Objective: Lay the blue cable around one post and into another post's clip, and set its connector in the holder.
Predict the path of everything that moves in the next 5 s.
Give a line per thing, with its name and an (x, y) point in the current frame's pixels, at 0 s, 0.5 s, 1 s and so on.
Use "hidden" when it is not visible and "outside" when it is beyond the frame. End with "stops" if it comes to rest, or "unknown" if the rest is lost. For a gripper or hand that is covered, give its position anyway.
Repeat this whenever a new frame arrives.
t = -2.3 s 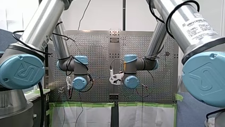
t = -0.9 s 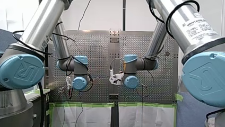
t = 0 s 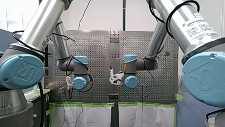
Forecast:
blue cable: (84, 89) (84, 89) (84, 89) (83, 90) (83, 91) (83, 92) (83, 91) (82, 86) (81, 80) (79, 73) (76, 66)
robot's left gripper: (88, 77) (88, 77) (88, 77) (88, 77) (88, 78) (87, 81) (87, 81) (83, 74) (81, 67) (80, 58) (74, 47)
robot's right gripper: (122, 75) (122, 75) (122, 75) (121, 81) (122, 84) (122, 84) (125, 84) (128, 74) (122, 57) (117, 43) (113, 39)

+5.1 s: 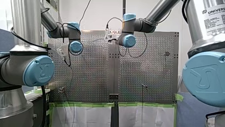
blue cable: (76, 65) (74, 61) (72, 57) (70, 53) (69, 55) (68, 56) (69, 58) (70, 59) (71, 60) (73, 60) (74, 60)
robot's left gripper: (73, 46) (68, 38) (65, 28) (61, 28) (63, 31) (59, 33) (62, 39) (66, 43) (68, 45) (68, 47) (69, 47)
robot's right gripper: (113, 39) (110, 35) (108, 30) (106, 27) (103, 29) (102, 32) (103, 39) (107, 43) (111, 44) (114, 48) (115, 51)

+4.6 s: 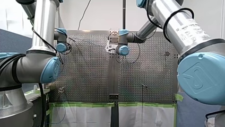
blue cable: (73, 60) (75, 60) (77, 61) (79, 61) (82, 63) (85, 64) (87, 67) (89, 70) (90, 71) (92, 71) (93, 71)
robot's right gripper: (114, 48) (116, 52) (124, 57) (133, 61) (147, 65) (161, 78) (162, 92) (164, 107) (167, 111) (172, 99) (170, 87)

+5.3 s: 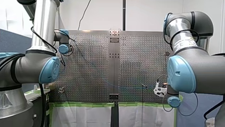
robot's left gripper: (69, 49) (70, 49) (70, 49) (68, 50) (64, 50) (64, 50) (65, 47) (63, 38) (62, 30) (67, 28) (66, 22)
robot's right gripper: (166, 87) (162, 90) (158, 90) (155, 91) stops

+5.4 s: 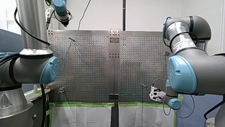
robot's left gripper: (66, 23) (66, 30) (65, 31) (65, 30) (65, 30) (65, 30) (66, 30) (70, 27) (78, 32) (87, 45) (92, 53)

